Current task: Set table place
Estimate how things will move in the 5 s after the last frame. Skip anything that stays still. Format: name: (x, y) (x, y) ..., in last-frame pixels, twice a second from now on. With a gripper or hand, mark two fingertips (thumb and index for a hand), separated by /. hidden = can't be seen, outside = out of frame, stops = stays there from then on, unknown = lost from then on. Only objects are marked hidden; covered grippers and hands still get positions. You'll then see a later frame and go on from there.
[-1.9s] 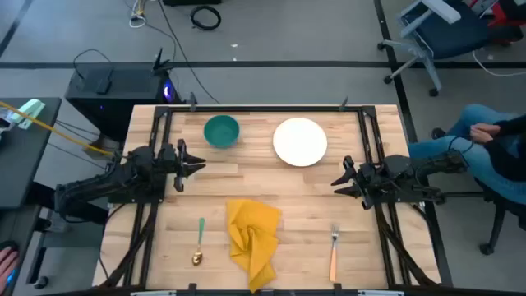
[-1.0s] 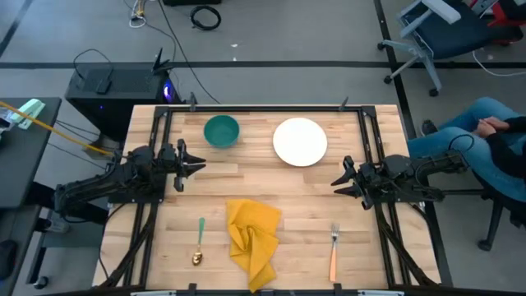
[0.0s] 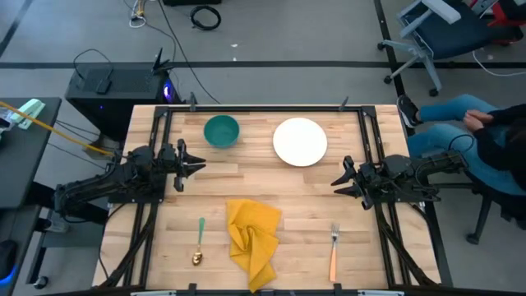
person's left hand: (468, 115)/(464, 117) (460, 91)/(455, 91) (452, 67)/(447, 64) (418, 82)/(414, 79) (398, 77)/(394, 74) (398, 66)/(401, 63) (424, 69)/(429, 68) (451, 75)/(456, 74) (463, 74)/(466, 72) (475, 72)/(475, 69) (453, 75)/(451, 74)
person's right hand: (473, 115)/(467, 112) (470, 97)/(465, 94) (468, 79)/(463, 76) (456, 66)/(452, 64) (439, 55)/(434, 54) (432, 49)/(427, 47) (450, 56)/(445, 55) (470, 65)/(466, 64) (476, 68)/(472, 65) (483, 70)/(478, 67) (458, 74)/(453, 71)
robot's left gripper: (206, 161)/(206, 165) (206, 161)/(206, 165) (204, 158)/(204, 162) (200, 153)/(199, 157) (192, 137)/(193, 141) (198, 139)/(199, 143) (202, 141)/(203, 145) (205, 144)/(206, 148) (208, 154)/(209, 157) stops
robot's right gripper: (334, 191)/(331, 185) (334, 191)/(331, 185) (340, 182)/(337, 175) (379, 156)/(375, 148) (352, 125)/(353, 120) (320, 111)/(325, 108) (302, 120)/(307, 118) (295, 132)/(300, 130) (296, 136)/(300, 134) (299, 140)/(300, 140) (300, 139)/(301, 139)

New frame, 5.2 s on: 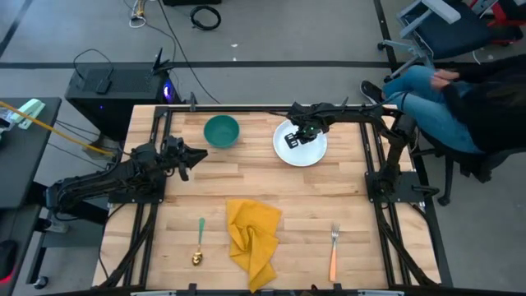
white plate: (300, 141) (297, 146) (287, 162) (284, 166) (284, 166) (284, 166) (283, 166) (277, 170) (275, 173) stops
person's left hand: (436, 77)/(431, 77) (405, 86)/(400, 86) (385, 77)/(379, 77) (370, 66)/(365, 65) (358, 65)/(352, 63) (349, 64)/(344, 63) (348, 58)/(343, 58) (349, 56)/(344, 56) (346, 57)/(342, 57) (345, 60)/(340, 60) (344, 61)/(339, 62)
person's right hand: (439, 76)/(434, 73) (409, 85)/(403, 84) (387, 75)/(381, 74) (372, 65)/(367, 62) (361, 63)/(355, 61) (354, 61)/(348, 59) (353, 57)/(347, 55) (354, 56)/(348, 54) (352, 57)/(346, 56) (350, 59)/(344, 58) (349, 60)/(343, 59)
robot's right gripper: (301, 142)/(301, 142) (298, 149)/(298, 149) (287, 167)/(287, 166) (281, 175)/(281, 175) (283, 168)/(283, 168) (291, 161)/(291, 160) (292, 163)/(292, 163) (287, 168)/(287, 168) (285, 171)/(285, 171) (280, 162)/(280, 161) (301, 148)/(301, 148)

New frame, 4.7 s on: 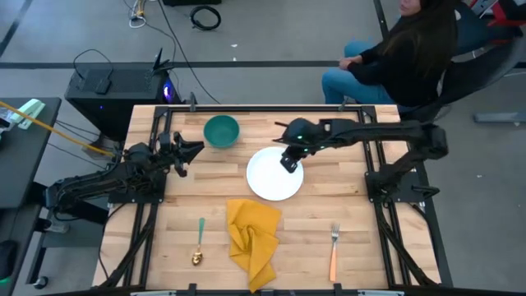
person's left hand: (344, 60)/(339, 61) (343, 62)/(338, 63) (346, 63)/(341, 63) (356, 66)/(351, 66) (371, 68)/(367, 68) (388, 69)/(384, 69) (409, 72)/(406, 72) (450, 85)/(447, 84) (491, 99)/(489, 97) outside outside
person's right hand: (349, 59)/(344, 58) (348, 61)/(342, 60) (350, 62)/(344, 60) (360, 64)/(354, 62) (375, 66)/(369, 63) (392, 67)/(387, 65) (414, 71)/(409, 68) (455, 84)/(450, 82) (497, 98)/(492, 95) outside outside
robot's left gripper: (204, 142)/(204, 146) (203, 142)/(204, 145) (204, 142)/(204, 145) (204, 144)/(204, 147) (197, 126)/(199, 129) (197, 109)/(201, 111) (196, 108)/(201, 109) (201, 115)/(207, 116) (202, 117)/(209, 118) (208, 122)/(214, 123) (204, 122)/(211, 124)
robot's right gripper: (283, 156)/(283, 155) (317, 152)/(317, 151) (320, 160)/(321, 160) (305, 169)/(305, 168) stops

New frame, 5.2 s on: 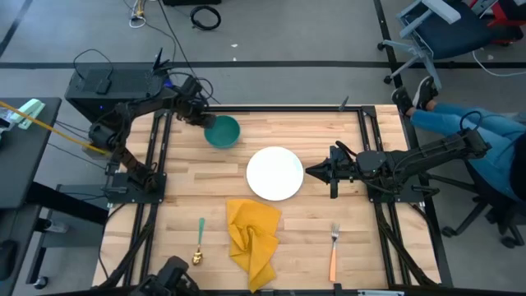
green bowl: (222, 132) (221, 132) (221, 132) (224, 129) (229, 124) (240, 133) (254, 145) (265, 150) (274, 164) stops
robot's left gripper: (204, 126)/(211, 128) (206, 130)/(213, 131) (207, 129)/(212, 131) (211, 125)/(211, 125) (218, 120)/(218, 120) (230, 121)/(230, 122) (250, 135)/(250, 136) (258, 139)/(258, 139) (266, 152)/(267, 152) (266, 156)/(266, 156) (269, 158)/(269, 158)

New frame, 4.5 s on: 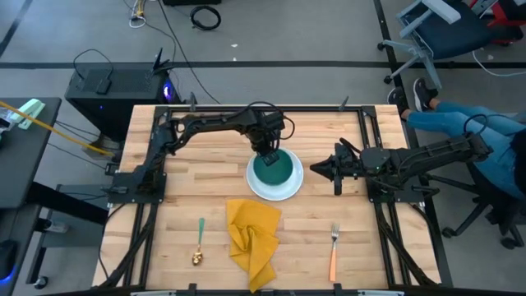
robot's left gripper: (266, 156)/(266, 156) (269, 158)/(269, 158) (269, 156)/(269, 157) (266, 156)/(267, 157) (265, 154)/(268, 158) (265, 153)/(269, 159) (266, 149)/(272, 156) (254, 134)/(260, 142) (239, 115)/(246, 124) (220, 101)/(229, 109) (268, 151)/(271, 161)

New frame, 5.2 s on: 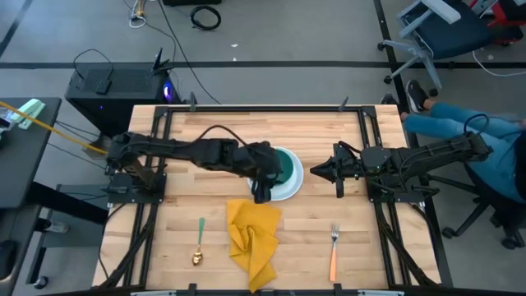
robot's left gripper: (282, 169)/(282, 179) (254, 142)/(256, 150) (210, 135)/(211, 143) (202, 139)/(204, 147) stops
robot's right gripper: (310, 171)/(310, 170) (310, 172)/(310, 170) (309, 167)/(309, 166) (312, 148)/(312, 148) (328, 202)/(329, 201) (342, 235)/(344, 234) (337, 247)/(344, 245) (328, 251)/(336, 249) (330, 249)/(337, 248) (338, 261)/(346, 260) (336, 261)/(343, 260)

